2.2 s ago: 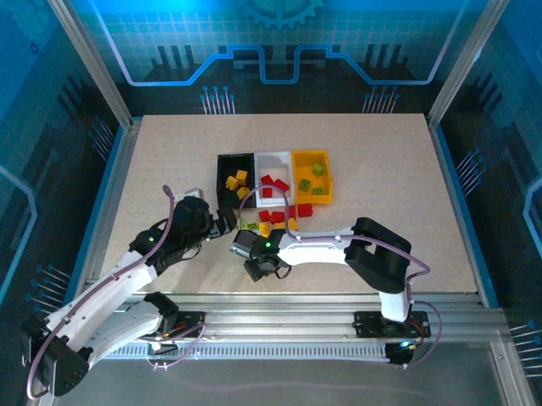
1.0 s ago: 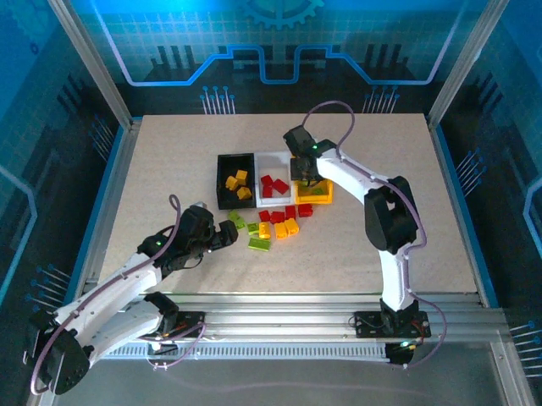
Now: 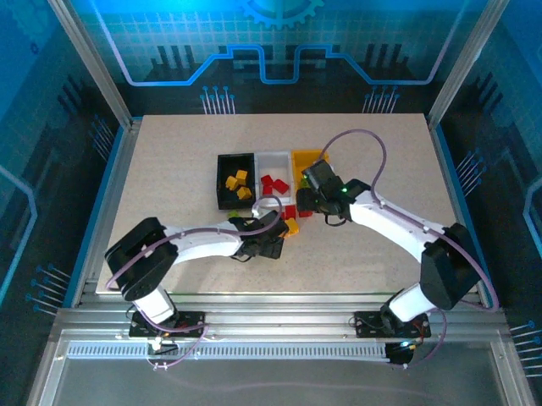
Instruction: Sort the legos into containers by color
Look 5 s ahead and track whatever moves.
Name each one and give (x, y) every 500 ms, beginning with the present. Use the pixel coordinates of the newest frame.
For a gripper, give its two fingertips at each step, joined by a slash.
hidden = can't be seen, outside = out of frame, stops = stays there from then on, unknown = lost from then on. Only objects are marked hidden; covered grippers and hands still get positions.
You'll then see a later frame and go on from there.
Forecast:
robot's left gripper: (247, 232)/(275, 240) (254, 234)/(273, 239) (259, 233)/(277, 238) (290, 175)/(309, 177) (304, 161)/(332, 163) (279, 171)/(309, 170) (236, 217)/(263, 214) (228, 223)/(254, 218) (225, 225)/(251, 220) (224, 227)/(251, 222) (216, 232)/(244, 227)
robot's right gripper: (302, 194)/(324, 196) (304, 189)/(327, 191) (314, 192)/(337, 195) (332, 204)/(354, 210) (332, 207)/(355, 213) (310, 210)/(332, 213) (296, 206)/(316, 208) (301, 208)/(319, 211) (308, 206)/(328, 210) (310, 207)/(321, 207) (289, 199)/(301, 198)

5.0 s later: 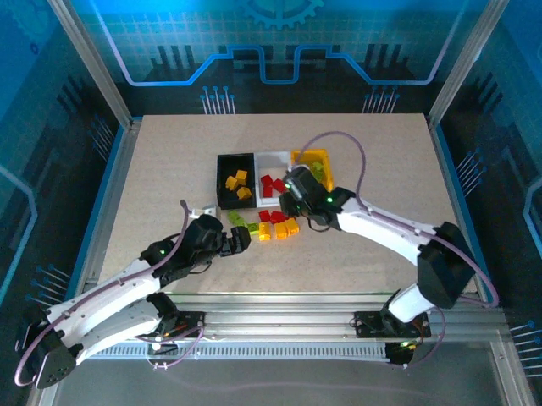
yellow lego brick: (291, 227) (291, 227) (291, 227) (284, 235) hidden hidden hidden hidden hidden (229, 194) (229, 194)
yellow lego brick: (280, 230) (280, 230) (280, 230) (273, 236) (263, 241) stops
yellow lego brick: (264, 230) (264, 230) (264, 230) (258, 233) (253, 235) (252, 236) (252, 236) (252, 236) (252, 236) (252, 236) hidden
robot's left gripper: (216, 233)/(244, 228) (212, 236)/(239, 230) (211, 236)/(239, 231) (212, 238)/(239, 233) (210, 238)/(238, 233) (209, 238)/(236, 233) (207, 239)/(235, 233) (205, 238)/(233, 232) (202, 242)/(230, 235) (202, 241)/(230, 233) (234, 233)/(259, 232)
robot's right gripper: (285, 195)/(296, 194) (262, 168)/(280, 168) (273, 189)/(295, 189) (269, 218)/(291, 216) (254, 255)/(275, 246) (257, 249)/(276, 236) (259, 249)/(270, 240) (259, 231)/(271, 225) (228, 174)/(241, 171) (222, 169)/(243, 165) (269, 190)/(290, 188)

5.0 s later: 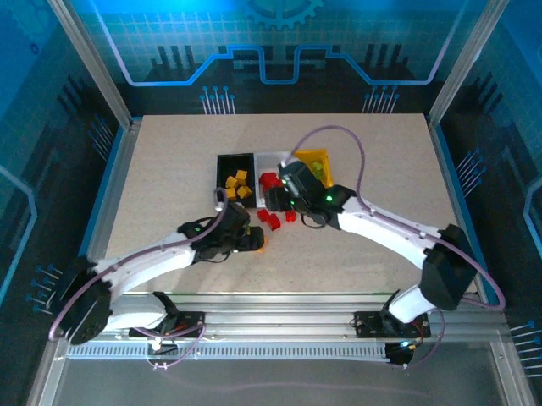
yellow lego brick: (259, 243) hidden (276, 251) (276, 252) hidden hidden hidden (240, 193) stops
robot's left gripper: (233, 233)/(259, 232) (260, 230)/(280, 232) (268, 233)/(290, 238) (276, 239)/(288, 243) (263, 218)/(273, 219) (242, 163)/(252, 162) (230, 165)/(255, 162) (231, 192)/(260, 187) (214, 214)/(241, 206) (213, 220)/(240, 212) (208, 225)/(235, 217)
robot's right gripper: (269, 189)/(290, 187) (300, 198)/(321, 199) (306, 201)/(328, 202) (310, 198)/(331, 200) (312, 199)/(333, 202) (311, 201)/(333, 204) (313, 201)/(335, 204) (287, 216)/(310, 216) (280, 207)/(299, 209) (288, 209)/(296, 210) (290, 193)/(299, 193)

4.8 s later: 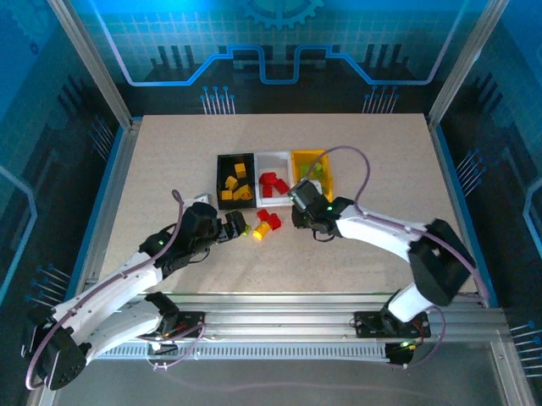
small green lego brick: hidden (235, 223) hidden hidden hidden hidden hidden hidden (309, 189) stops
robot's left gripper: (211, 222)/(238, 214) (205, 228)/(232, 219) (203, 229)/(230, 220) (220, 222)/(242, 217) (224, 214)/(241, 211) (223, 220)/(237, 218) (225, 219)/(234, 217) (274, 184)/(283, 183) (306, 165)/(321, 165) (281, 168)/(311, 168) (236, 223)/(258, 221)
robot's right gripper: (297, 210)/(305, 210) (271, 173)/(280, 173) (264, 170)/(285, 170) (275, 196)/(296, 196) (279, 197)/(300, 197) (280, 195)/(301, 196) (283, 194)/(303, 195) (310, 207)/(330, 210) (321, 213)/(342, 216) (319, 213)/(341, 217) (314, 216)/(336, 220)

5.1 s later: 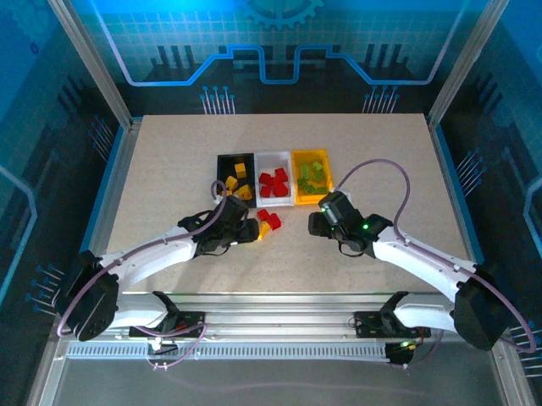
small green lego brick: hidden hidden (240, 244) hidden hidden hidden hidden (303, 191) stops
robot's left gripper: (234, 225)/(254, 223) (232, 233)/(244, 232) (221, 238)/(238, 236) (228, 237)/(245, 237) (238, 230)/(246, 230) (293, 166)/(302, 165) (297, 163)/(322, 162) (253, 181)/(282, 177) (209, 222)/(237, 216) (205, 229)/(232, 221) (204, 231)/(231, 223)
robot's right gripper: (314, 215)/(335, 219) (313, 213)/(335, 217) (313, 212)/(335, 216) (313, 211)/(335, 215) (315, 209)/(336, 214) (322, 213)/(344, 218) (321, 216)/(343, 221) (291, 226)/(313, 227) (262, 214)/(283, 214) (272, 216)/(285, 216) (275, 215)/(287, 215)

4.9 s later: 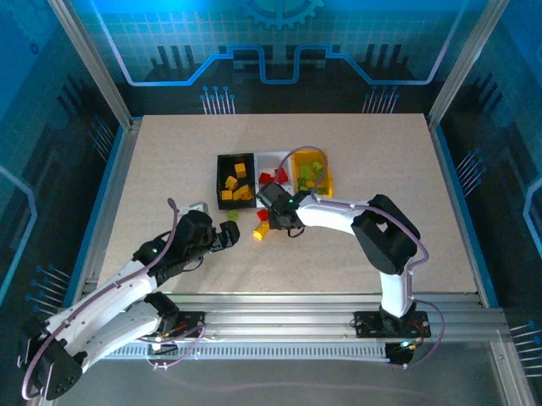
robot's left gripper: (204, 231)/(232, 223) (204, 233)/(231, 225) (204, 236)/(231, 228) (209, 235)/(237, 229) (242, 223)/(270, 227) (254, 220)/(271, 226) (260, 227)/(269, 230) (239, 195)/(248, 196) (223, 167)/(242, 165) (218, 174)/(248, 168) (203, 225)/(230, 215)
robot's right gripper: (274, 215)/(288, 215) (281, 208)/(290, 208) (264, 174)/(273, 175) (261, 168)/(281, 169) (289, 187)/(310, 189) (302, 188)/(323, 192) (307, 187)/(329, 191) (309, 187)/(330, 191) (310, 187)/(332, 191) (302, 192)/(325, 196) (255, 214)/(276, 210)

